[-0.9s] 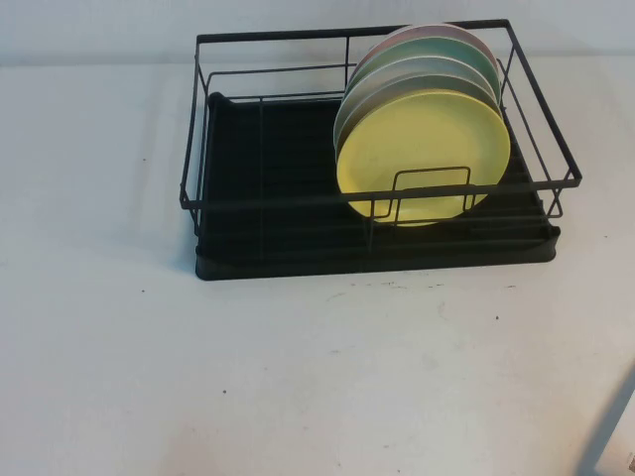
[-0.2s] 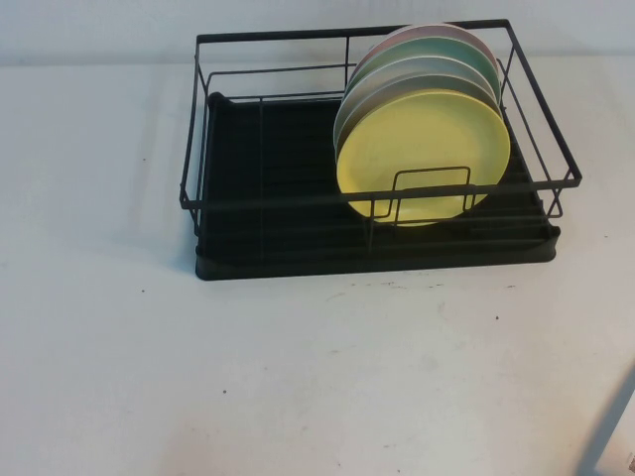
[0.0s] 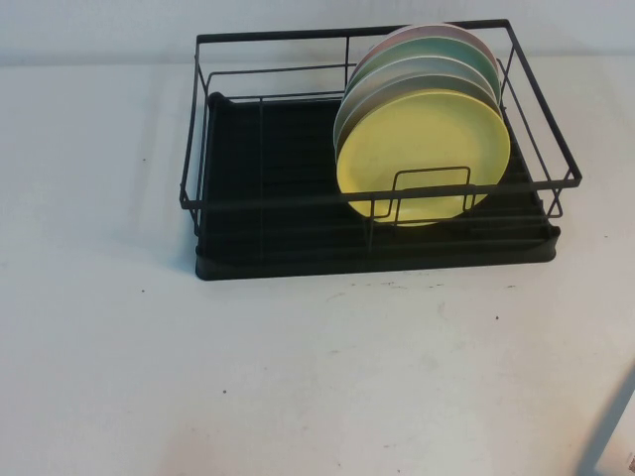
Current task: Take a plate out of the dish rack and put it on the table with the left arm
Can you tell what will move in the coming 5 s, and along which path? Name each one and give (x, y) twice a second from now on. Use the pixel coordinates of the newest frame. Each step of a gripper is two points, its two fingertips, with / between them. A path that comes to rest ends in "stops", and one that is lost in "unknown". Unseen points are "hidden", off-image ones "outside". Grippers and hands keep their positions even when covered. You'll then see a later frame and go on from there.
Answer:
robot's left gripper: outside outside outside (18, 365)/(18, 365) (103, 227)/(103, 227) (272, 146)/(272, 146) (341, 120)/(362, 148) (397, 111)/(417, 143) (405, 102)/(422, 131) (399, 93)/(417, 121) (390, 111)/(405, 131)

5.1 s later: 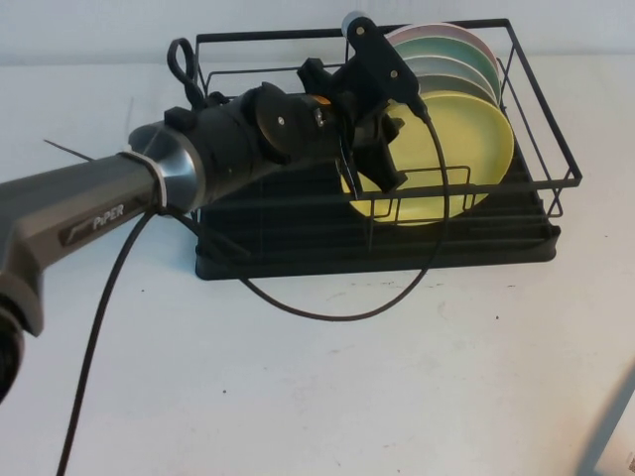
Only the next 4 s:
yellow plate: (428, 159) (422, 70) (359, 231) (358, 332) (362, 344) stops
robot's left gripper: (393, 115)/(400, 125) outside (292, 209)/(298, 211) (299, 308)/(305, 309) (265, 297)/(291, 301) (193, 295)/(194, 295) (124, 337)/(124, 338) (6, 390)/(7, 390) outside

